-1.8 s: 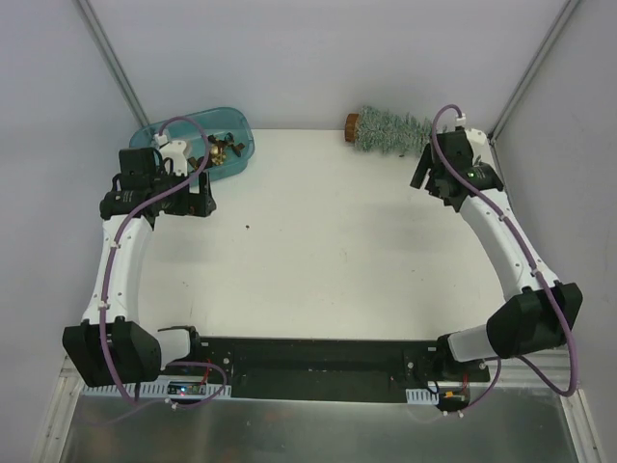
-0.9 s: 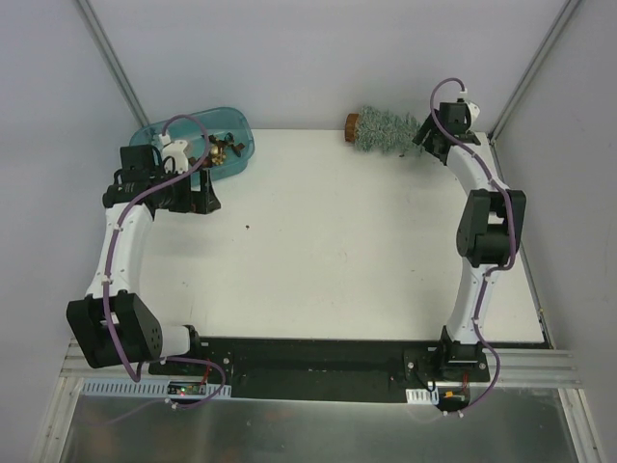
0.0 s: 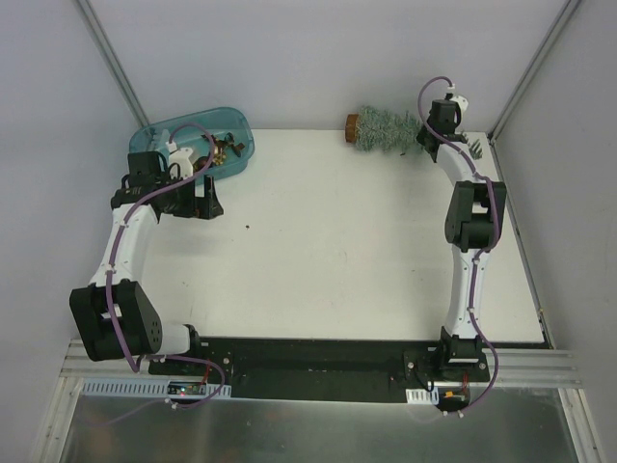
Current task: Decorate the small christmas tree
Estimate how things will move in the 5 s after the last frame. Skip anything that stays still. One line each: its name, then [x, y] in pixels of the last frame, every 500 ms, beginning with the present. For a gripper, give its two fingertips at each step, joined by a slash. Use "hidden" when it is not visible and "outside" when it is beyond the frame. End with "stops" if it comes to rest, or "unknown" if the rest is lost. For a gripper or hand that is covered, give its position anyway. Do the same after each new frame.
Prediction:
small green Christmas tree: [401, 132] [394, 134] [384, 144] [366, 162] [352, 184] [350, 200] [349, 209] [345, 213] [347, 215] stops
left gripper: [224, 212]/[212, 217] [222, 214]/[211, 220] [220, 215]/[208, 224] [219, 217]/[207, 229] [219, 221]/[206, 234] [219, 224]/[207, 236] [220, 225]/[207, 236] [220, 225]/[207, 236] [221, 225]/[208, 236] [220, 224]/[208, 234] [216, 203]/[198, 221]
right gripper: [418, 139]/[428, 150] [400, 140]/[408, 149] [382, 149]/[390, 155] [359, 172]/[371, 176] [346, 199]/[358, 201] [341, 223]/[353, 225] [337, 240]/[351, 240] [336, 241]/[350, 240] [335, 244]/[354, 241] [337, 246]/[368, 238] [326, 260]/[358, 247]

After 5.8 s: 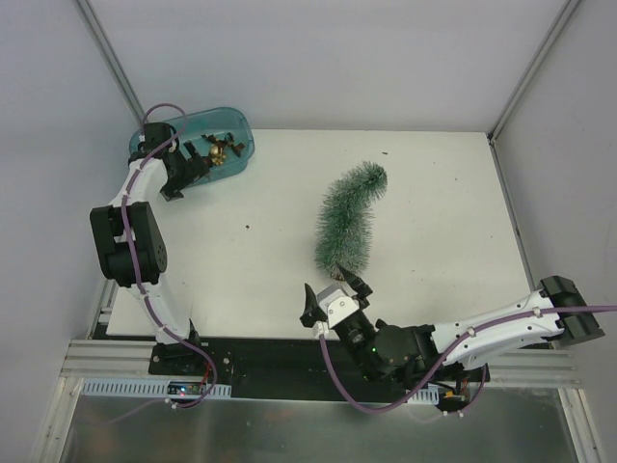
teal plastic tub of ornaments: [193, 148] [193, 148] [193, 148] [196, 150] [214, 171] [222, 204] [219, 213] stops
wire string lights with clear battery box: hidden hidden hidden hidden [195, 176] [206, 203] [207, 210] stops
left gripper: [208, 165]/[179, 197] [188, 156]/[156, 189] [190, 163]/[165, 195] [189, 167]/[166, 195] [185, 189]/[174, 205] [183, 217]/[172, 228] [181, 202]/[167, 207] [208, 193]/[188, 193] [224, 196]/[201, 193] [224, 204]/[203, 200] [224, 213]/[204, 206]

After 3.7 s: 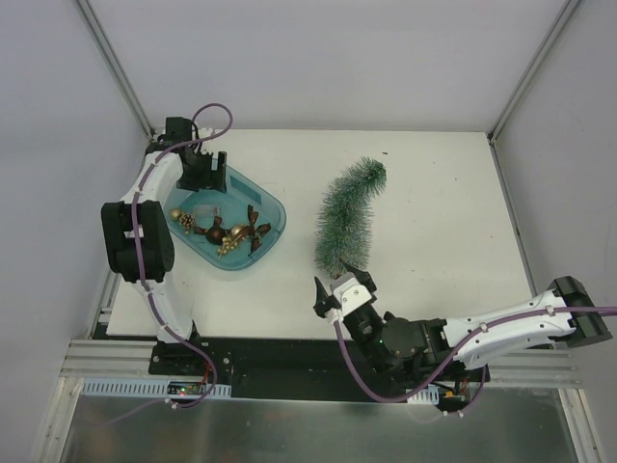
wire string lights with clear battery box: [206, 210] [206, 210] [206, 210] [206, 210] [206, 210] [206, 210] [206, 209] [206, 203] [201, 191] stops
left gripper: [225, 191]/[201, 190] [224, 200]/[202, 196] [224, 208]/[203, 202] [222, 212]/[204, 204] [229, 203]/[214, 197] [230, 200]/[220, 197] [222, 188]/[216, 187] [205, 158]/[202, 158] [183, 131]/[181, 134] [176, 132]/[174, 136] [174, 136]/[172, 140]
right gripper: [315, 277]/[343, 262] [315, 276]/[343, 262] [315, 276]/[342, 262] [315, 276]/[341, 261] [313, 277]/[338, 262] [313, 278]/[336, 262] [314, 277]/[337, 262] [311, 274]/[333, 259] [281, 270]/[305, 246] [241, 266]/[267, 233] [221, 264]/[238, 242]

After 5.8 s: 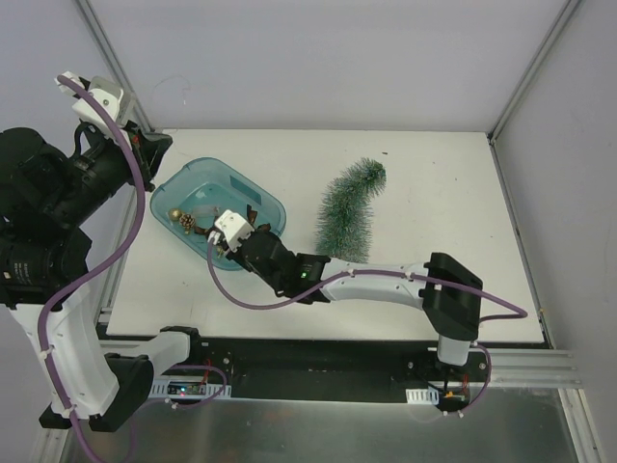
wire string lights with clear battery box: [200, 188] [212, 198] [241, 208] [263, 226] [258, 245] [258, 246] [269, 241] [269, 241] [270, 239] [272, 233] [274, 227]
left gripper: [172, 139]/[170, 143] [193, 146]/[141, 120] [206, 180]/[159, 154] [230, 211]/[192, 186] [249, 215]/[220, 193] [254, 211]/[231, 193] [258, 208]/[243, 196] [258, 196]/[251, 193] [258, 194]/[256, 194] [266, 193]/[264, 194] [270, 189]/[268, 190]
right gripper: [214, 240]/[218, 237] [205, 195]/[208, 193] [210, 149]/[212, 147] [213, 129]/[216, 127] [215, 143]/[217, 141] [219, 149]/[221, 147] [225, 152]/[227, 150] [229, 151]/[230, 149] [237, 146]/[238, 144] [249, 128]/[250, 126] [268, 115]/[269, 114]

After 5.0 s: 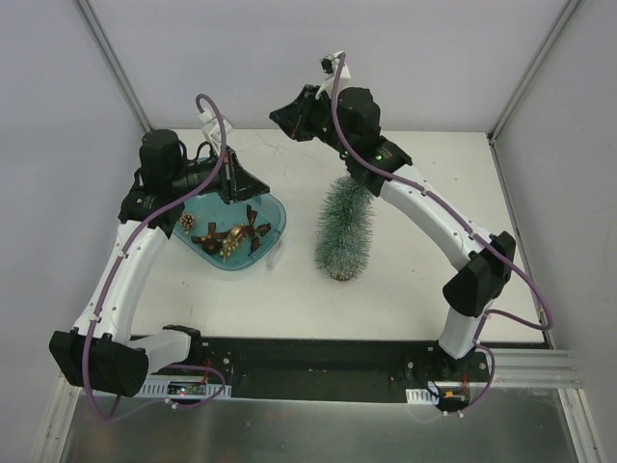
wire string lights with clear battery box: [274, 228] [281, 224] [297, 223] [302, 223] [300, 225] [299, 226] [299, 226] [299, 226] [300, 226] [308, 225] [327, 222]
left gripper: [270, 189]/[268, 190] [270, 181]/[268, 182] [275, 177]/[273, 178] [276, 177]/[274, 178] [270, 177]/[268, 178] [266, 176]/[264, 177] [266, 176]/[264, 177] [265, 176]/[263, 177] stops
right gripper: [269, 117]/[270, 115] [288, 99]/[289, 97] [350, 98]/[351, 95] [348, 134]/[359, 138] [319, 165]/[337, 171] [318, 167]/[336, 176] [319, 164]/[333, 177] [315, 165]/[325, 176] [319, 168]/[325, 174] [354, 161]/[356, 163] [416, 137]/[418, 139]

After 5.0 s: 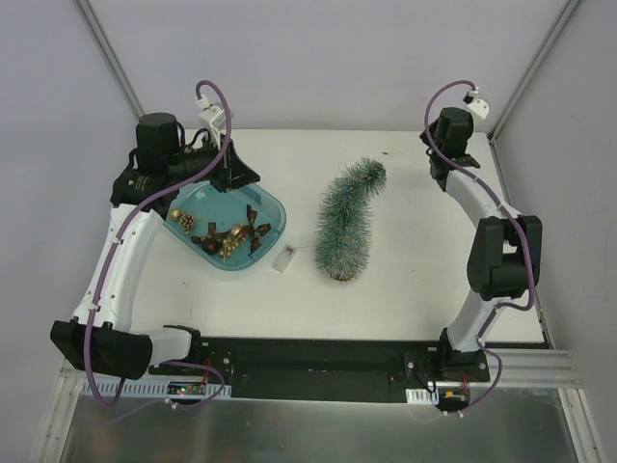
wire string lights with clear battery box: [328, 222] [343, 227] [356, 234] [351, 240] [343, 245] [341, 249] [341, 249] [341, 249] [342, 250] [344, 253] [345, 255]
left gripper: [260, 178]/[258, 179] [257, 184]/[255, 185] [256, 188]/[254, 190] [259, 193]/[257, 196] [277, 204]/[278, 218] [309, 219]/[309, 251] [347, 241]/[336, 274] [349, 251]/[337, 270] [337, 252]/[327, 261] [330, 252]/[324, 258] [324, 251]/[322, 255]
right gripper: [420, 136]/[422, 138] [449, 204]/[451, 206] [468, 250]/[470, 252] [439, 259]/[440, 261] [413, 274]/[414, 276] [405, 291]/[406, 293] [398, 285]/[399, 287] stops

